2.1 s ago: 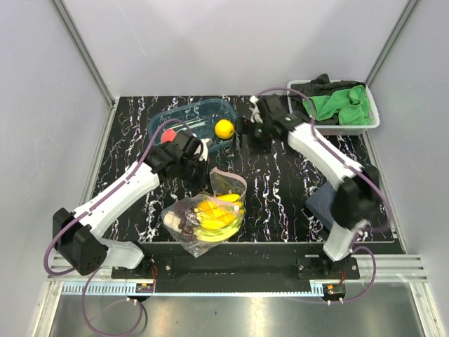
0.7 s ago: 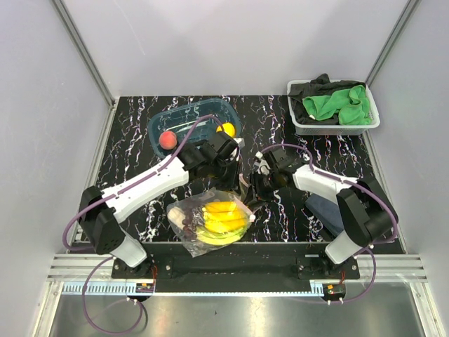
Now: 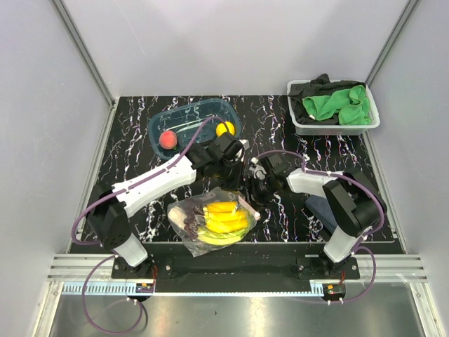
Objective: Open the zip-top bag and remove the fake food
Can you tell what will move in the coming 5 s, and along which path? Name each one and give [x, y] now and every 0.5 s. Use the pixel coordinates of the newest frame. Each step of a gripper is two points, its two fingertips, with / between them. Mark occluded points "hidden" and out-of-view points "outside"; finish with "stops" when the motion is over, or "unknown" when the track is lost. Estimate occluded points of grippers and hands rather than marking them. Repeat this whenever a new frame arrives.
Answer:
clear zip-top bag: [212, 220] [212, 219] [212, 215] [209, 212] [206, 211] [205, 208] [204, 207] [203, 209] [203, 209] [205, 207] [211, 208]
yellow banana bunch: [225, 217] [224, 216] [226, 209] [234, 203] [245, 197] [253, 178] [236, 135] [210, 122] [194, 126] stops
dark red grape bunch: [194, 221] [194, 221] [195, 218] [197, 214] [200, 212] [200, 210] [198, 210] [198, 211] [198, 211] [201, 207] [208, 202]
celery stalk: [208, 229] [208, 228] [204, 223] [202, 220] [201, 219] [200, 216] [198, 216] [197, 217] [197, 218] [198, 216] [203, 215]
robot's left gripper: [244, 194]/[244, 194] [245, 196]/[245, 196] [242, 198]/[242, 198] [234, 188]/[234, 188] [226, 192]/[226, 192] [210, 188]/[210, 188] [203, 193]/[203, 193] [204, 201]/[204, 201] [207, 197]/[207, 197] [215, 190]/[215, 190] [236, 183]/[236, 183]
robot's right gripper: [236, 209]/[246, 212] [238, 207]/[241, 209] [236, 192]/[240, 193] [248, 200]/[254, 200] [257, 185]/[263, 184] [270, 172]/[277, 171] [253, 131]/[259, 131] [221, 117]/[226, 118] [212, 124]/[230, 130] [242, 162]/[252, 164] [238, 187]/[239, 187]

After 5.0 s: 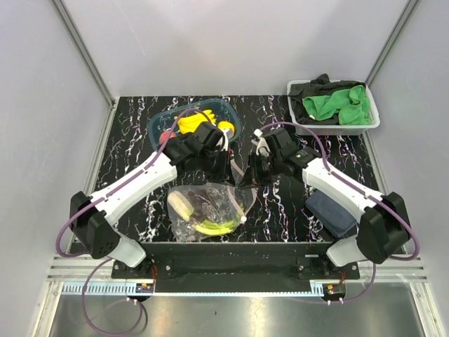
clear zip-top bag: [210, 208] [219, 207] [223, 206] [221, 207] [220, 208] [220, 209] [220, 207] [217, 206] [207, 203] [201, 205] [199, 207]
dark red grape bunch: [206, 203] [219, 197] [224, 196] [225, 197] [225, 198] [227, 198] [238, 195] [240, 184] [235, 152] [220, 134] [204, 131]
celery stalk: [201, 216] [215, 212] [219, 210] [219, 211] [218, 212] [217, 213] [217, 213] [214, 212] [203, 210] [196, 212] [194, 214]
robot's left gripper: [234, 184]/[234, 184] [249, 179]/[249, 179] [255, 181]/[255, 181] [258, 186]/[258, 186] [258, 188]/[258, 188] [251, 191]/[251, 191] [233, 191]/[233, 191] [228, 191]/[228, 191] [211, 189]/[211, 189] [202, 196]/[202, 196] [201, 200]/[201, 200]
robot's right gripper: [239, 187]/[240, 187] [235, 188]/[236, 189] [233, 194]/[235, 195] [225, 196]/[233, 202] [225, 198]/[229, 202] [229, 198]/[231, 199] [238, 195]/[239, 195] [239, 176]/[240, 176] [233, 139]/[234, 139] [214, 118]/[215, 119] [203, 124]/[207, 125]

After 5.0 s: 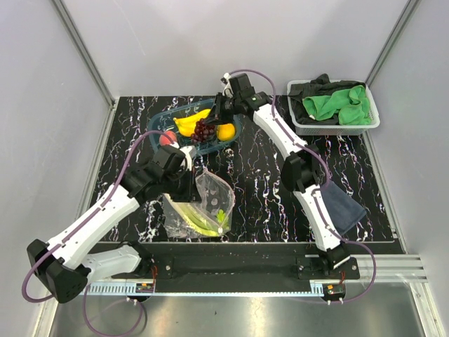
clear zip-top bag: [199, 207] [200, 205] [203, 203] [210, 203] [218, 203] [226, 203] [230, 205] [233, 208] [235, 209] [232, 204] [229, 202]
celery stalk: [194, 214] [195, 212] [198, 210] [203, 209] [211, 208] [217, 210] [224, 214] [226, 216] [228, 216] [223, 209] [220, 205]
robot's left gripper: [201, 200]/[201, 200] [207, 195]/[207, 195] [219, 189]/[219, 189] [234, 188]/[234, 188] [243, 178]/[244, 178] [212, 194]/[221, 193] [212, 212]/[217, 211] [216, 220]/[220, 219] [217, 217]/[223, 216] [192, 212]/[211, 208] [191, 224]/[201, 220]
robot's right gripper: [205, 122]/[206, 123] [210, 125]/[224, 131] [239, 163]/[250, 166] [238, 187]/[241, 188] [234, 193]/[236, 194] [238, 205]/[240, 206] [242, 217]/[250, 219] [241, 224]/[251, 227] [241, 226]/[246, 228] [240, 219]/[243, 220] [238, 213]/[240, 214]

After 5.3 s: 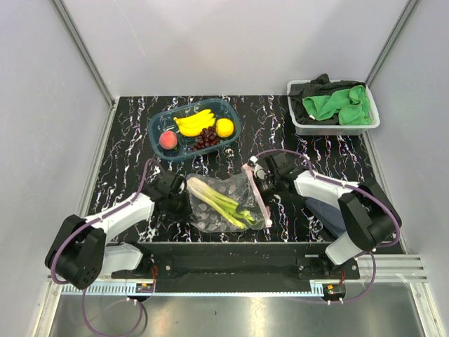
clear zip-top bag: [227, 202] [216, 195] [204, 203] [193, 202] [188, 196] [189, 189] stops
celery stalk: [219, 203] [220, 197] [230, 203] [242, 210] [268, 193] [256, 158] [223, 138] [198, 135] [195, 144] [199, 139] [203, 133]
red peach: [168, 140] [168, 140] [168, 140] [168, 140] [168, 140] [168, 140] [168, 140] [167, 139] [165, 137] [165, 129] [167, 126]
robot's left gripper: [196, 220]/[196, 220] [178, 204]/[178, 204] [166, 198]/[166, 198] [149, 200]/[149, 200] [146, 201]/[146, 201] [146, 201]/[148, 199] [146, 206]/[160, 192] [144, 199]/[160, 188] [143, 199]/[160, 189] [145, 196]/[161, 185] [156, 198]/[170, 187]
robot's right gripper: [238, 211]/[240, 212] [240, 205]/[242, 206] [242, 206]/[244, 207] [255, 214]/[257, 215] [274, 190]/[277, 190] [261, 155]/[264, 155] [218, 116]/[220, 117] [196, 129]/[198, 130] [197, 140]/[199, 141] [213, 124]/[215, 126] [217, 119]/[225, 128]

